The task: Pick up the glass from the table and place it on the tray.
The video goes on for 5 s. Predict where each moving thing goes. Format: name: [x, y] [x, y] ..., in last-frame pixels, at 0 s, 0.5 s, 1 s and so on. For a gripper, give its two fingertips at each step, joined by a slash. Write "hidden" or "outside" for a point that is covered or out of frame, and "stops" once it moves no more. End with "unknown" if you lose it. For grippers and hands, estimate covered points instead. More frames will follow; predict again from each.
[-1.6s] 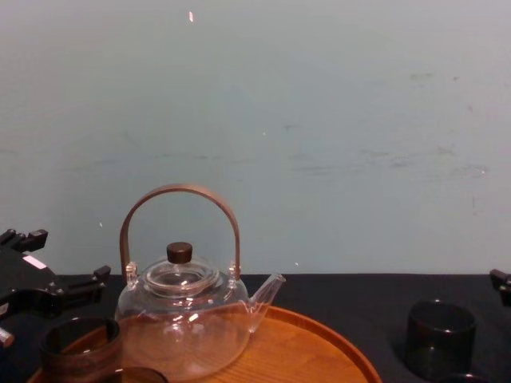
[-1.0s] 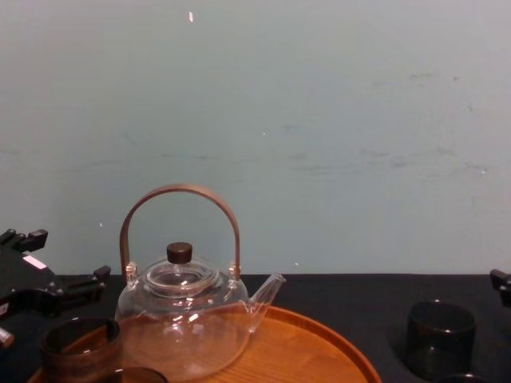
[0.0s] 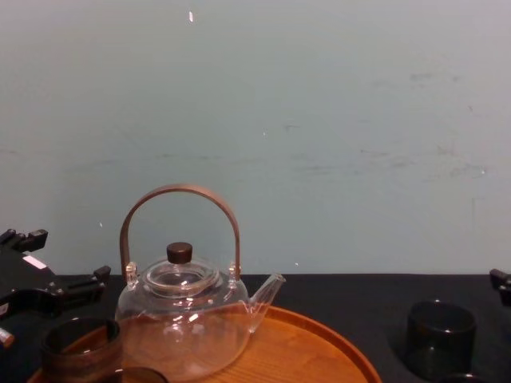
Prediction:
dark smoked glass cup: [461, 380] [461, 380] [461, 380] [461, 380] [461, 380] [461, 380] [461, 380] [461, 380] [461, 380] [461, 380] [452, 376]
right gripper: [494, 278]/[509, 267] outside outside outside outside outside outside outside outside [466, 381]/[477, 381] [452, 380]/[465, 375]

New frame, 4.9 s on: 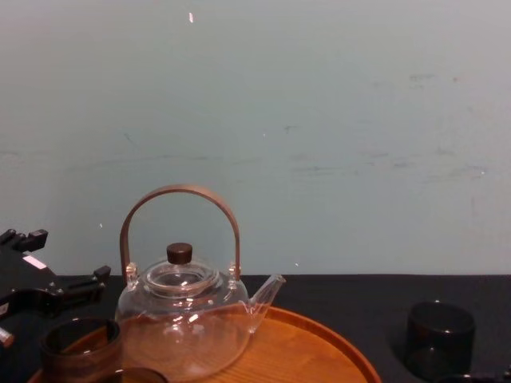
dark smoked glass cup: [461, 380] [412, 362] [363, 344] [316, 335] [280, 364] [267, 377] hidden hidden hidden hidden hidden
right gripper: [463, 381]/[475, 381] [407, 367]/[424, 347] [350, 351]/[374, 311] [298, 345]/[325, 292] [264, 377]/[287, 340] [253, 381]/[277, 370] [252, 381]/[276, 380] [252, 381]/[278, 381] [252, 381]/[278, 381] [279, 381]/[303, 375] [375, 381]/[395, 362]

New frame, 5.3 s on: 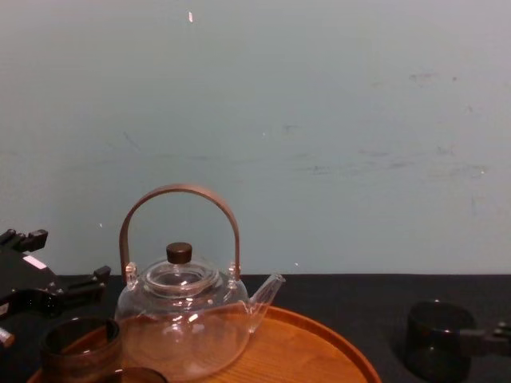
dark smoked glass cup: [440, 341] [440, 341] [440, 341] [440, 341] [440, 341] [438, 341] [421, 324] [405, 308] [389, 292] [327, 304] [309, 334]
right gripper: [447, 381]/[463, 342] [477, 349]/[509, 314] [461, 342]/[503, 312] [447, 335]/[495, 310] [424, 336]/[473, 313] [408, 337]/[455, 314] [395, 322]/[438, 295] [382, 306]/[421, 276] [370, 290]/[404, 258] [307, 304]/[340, 267] [292, 336]/[322, 298]

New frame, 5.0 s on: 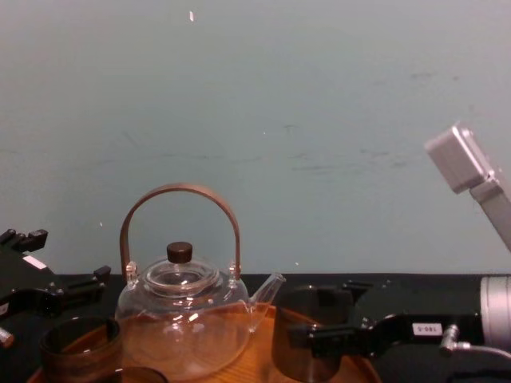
dark smoked glass cup: [309, 334] [309, 342] [308, 350] [308, 355] stops
right gripper: [292, 336]/[322, 298] [290, 347]/[321, 308] [288, 358]/[319, 318] [287, 366]/[319, 325] [287, 369]/[321, 326] [288, 369]/[322, 326] [311, 366]/[344, 318] [355, 358]/[381, 309] [396, 338]/[421, 288] [426, 314]/[453, 268] [454, 289]/[482, 250]

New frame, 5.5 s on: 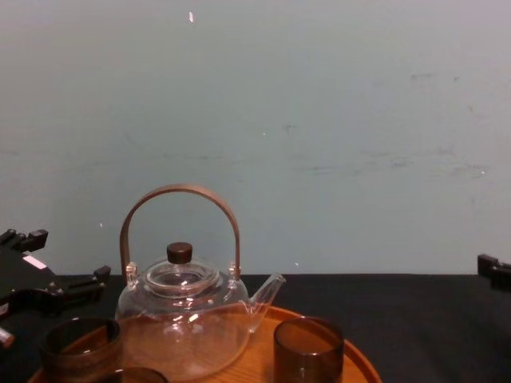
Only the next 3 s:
right gripper: [481, 265]/[509, 231] [480, 293]/[509, 263] [471, 310]/[509, 283] [468, 315]/[509, 289] stops

